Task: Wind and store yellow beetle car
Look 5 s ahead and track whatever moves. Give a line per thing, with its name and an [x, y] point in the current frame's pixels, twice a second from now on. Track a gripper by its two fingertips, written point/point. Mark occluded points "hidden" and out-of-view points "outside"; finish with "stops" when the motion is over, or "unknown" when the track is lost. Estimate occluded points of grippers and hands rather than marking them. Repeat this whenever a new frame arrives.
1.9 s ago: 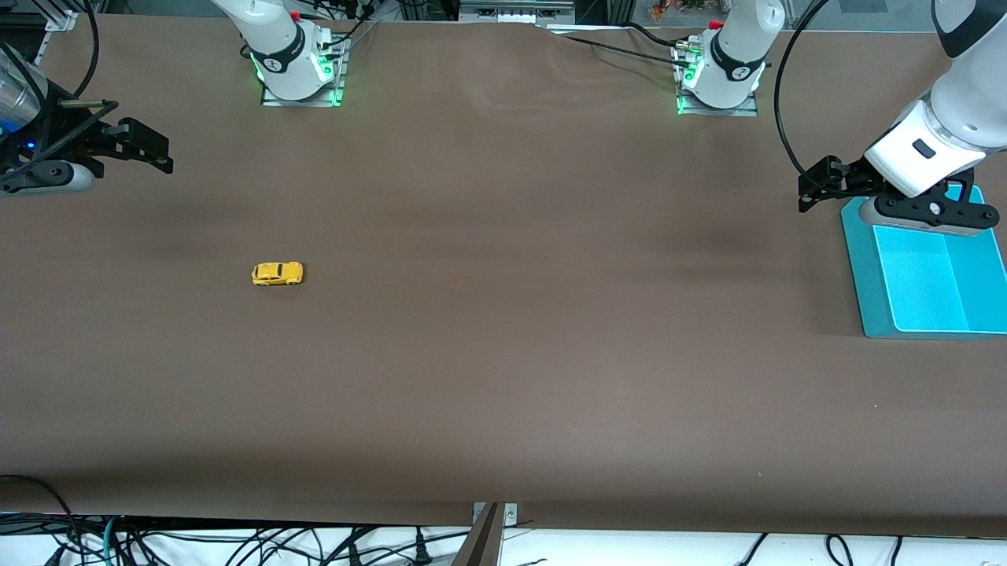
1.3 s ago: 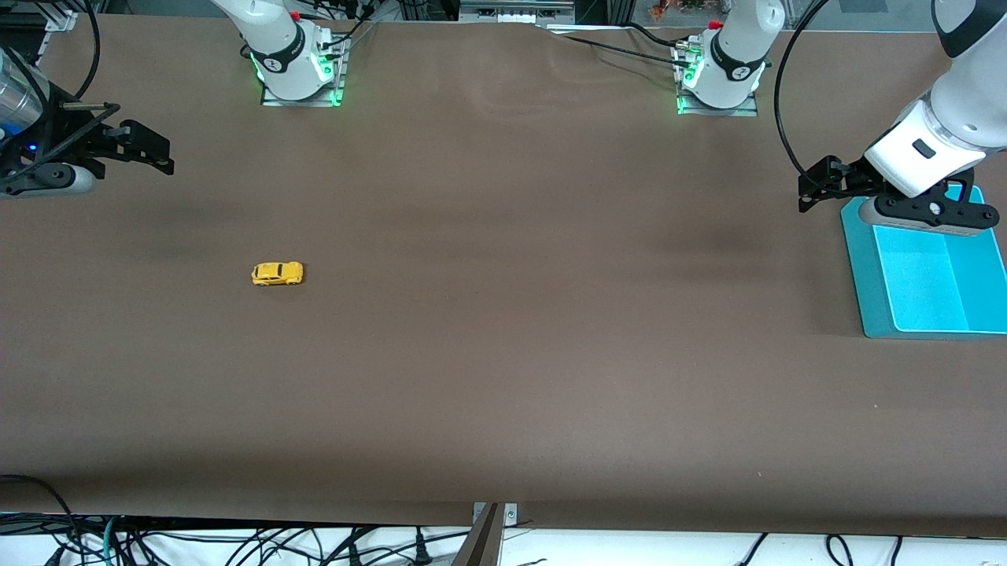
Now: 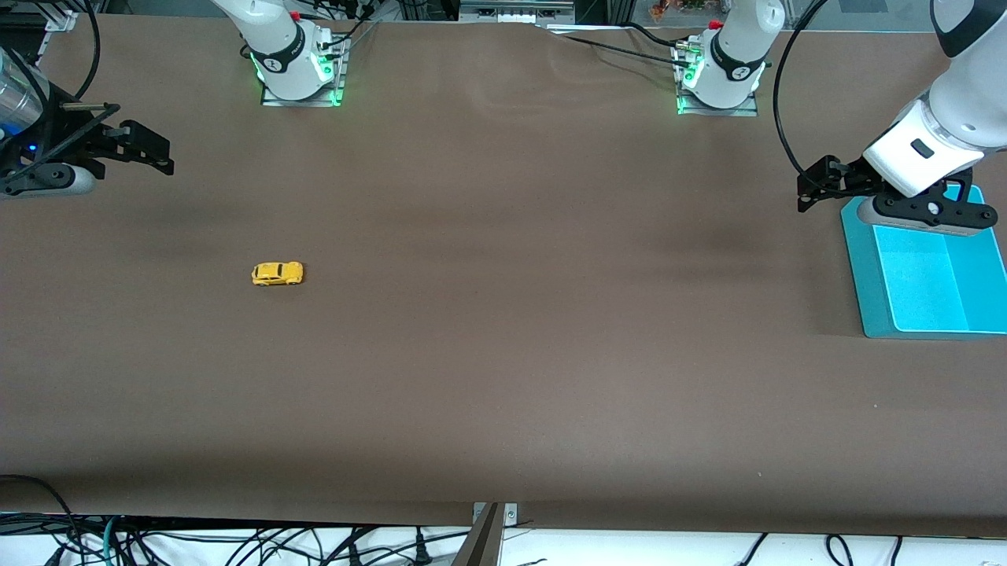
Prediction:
robot's right gripper: [105, 173]/[168, 169] [104, 173]/[167, 169] [104, 173]/[167, 169] [104, 175]/[168, 172] [132, 201]/[190, 188] [196, 248]/[242, 225] [235, 272]/[265, 237] [255, 288]/[267, 248] [265, 295]/[272, 258] [269, 287]/[272, 269] [282, 284]/[284, 266]

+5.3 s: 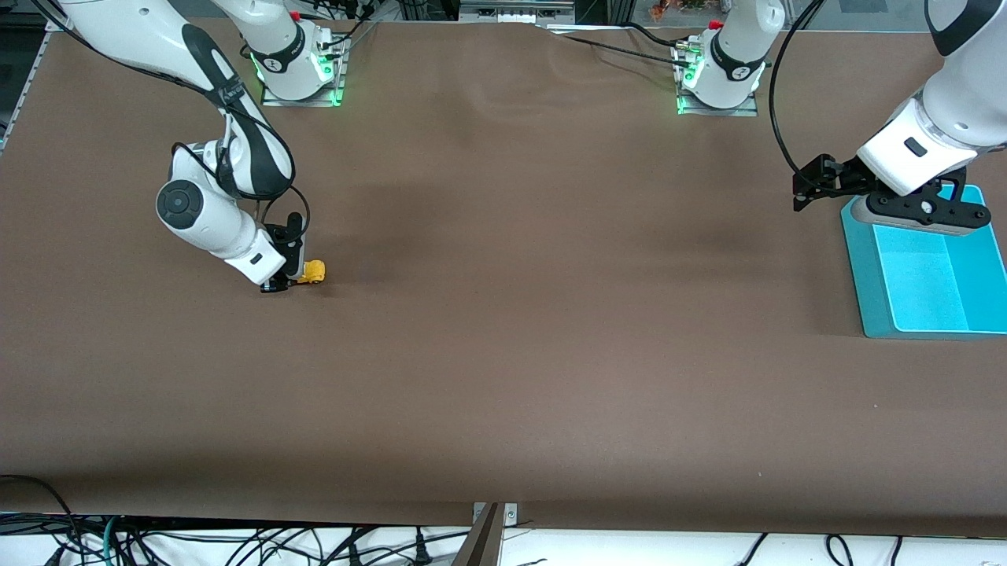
yellow toy beetle car: [300, 272] [285, 274] [270, 277] [251, 278] [227, 278] [226, 278] [296, 278] [452, 278] [621, 278] [735, 277] [790, 277]
robot's right gripper: [293, 282]/[294, 263] [294, 283]/[294, 265] [267, 287]/[268, 269] [237, 288]/[240, 270] [202, 288]/[205, 270] [203, 288]/[206, 270] [215, 304]/[218, 265] [176, 312]/[184, 267] [128, 281]/[158, 233] [110, 242]/[160, 206] [104, 199]/[164, 182]

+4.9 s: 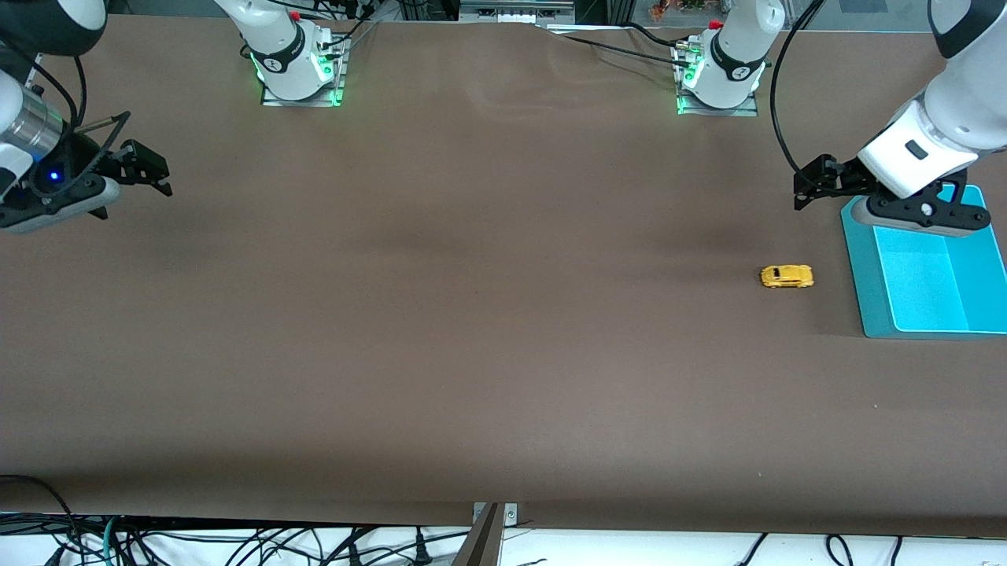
yellow toy beetle car: [787, 277] [800, 277] [801, 277] [801, 277] [801, 277] [801, 277] [801, 277] [801, 277] [802, 277] [825, 274] [875, 268]
robot's left gripper: [800, 204]/[861, 212] [793, 212]/[852, 223] [818, 214]/[866, 247] [818, 219]/[850, 259] [813, 236]/[831, 278] [804, 255]/[813, 294] [803, 257]/[810, 296] [795, 256]/[802, 294] [802, 266]/[806, 286] [817, 269]/[822, 289] [882, 254]/[886, 277]
robot's right gripper: [107, 211]/[166, 190] [100, 183]/[162, 172] [104, 180]/[165, 173] [96, 179]/[159, 172] [92, 171]/[155, 165] stops

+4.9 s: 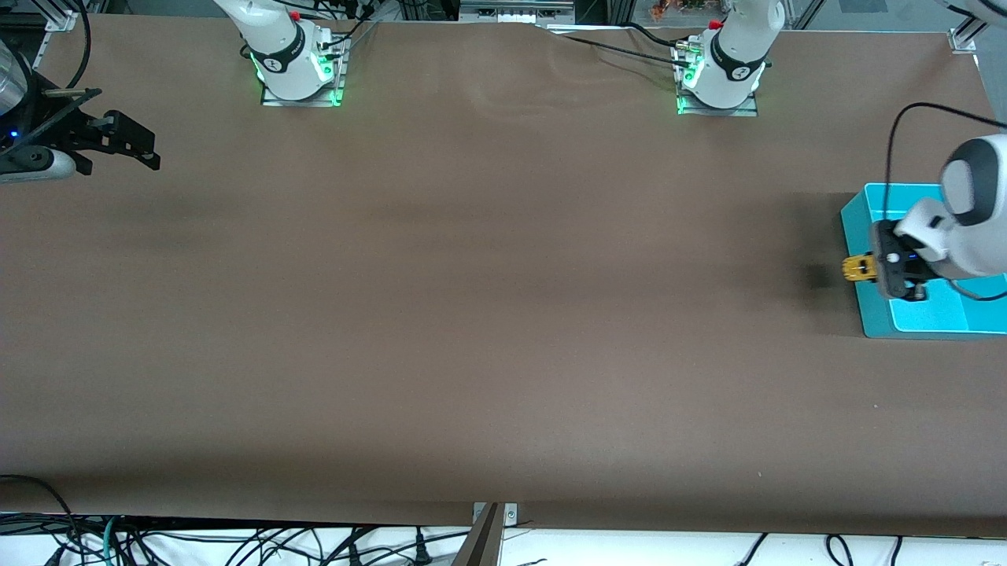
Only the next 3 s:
yellow toy beetle car: [869, 269] [924, 260] [911, 277] [909, 278] [909, 278] [909, 278] hidden
robot's left gripper: [872, 256]/[876, 279] [932, 247]/[936, 269] [909, 267]/[912, 287] [938, 256]/[947, 298] [969, 244]/[989, 293] [903, 251]/[939, 295] [824, 239]/[873, 275]

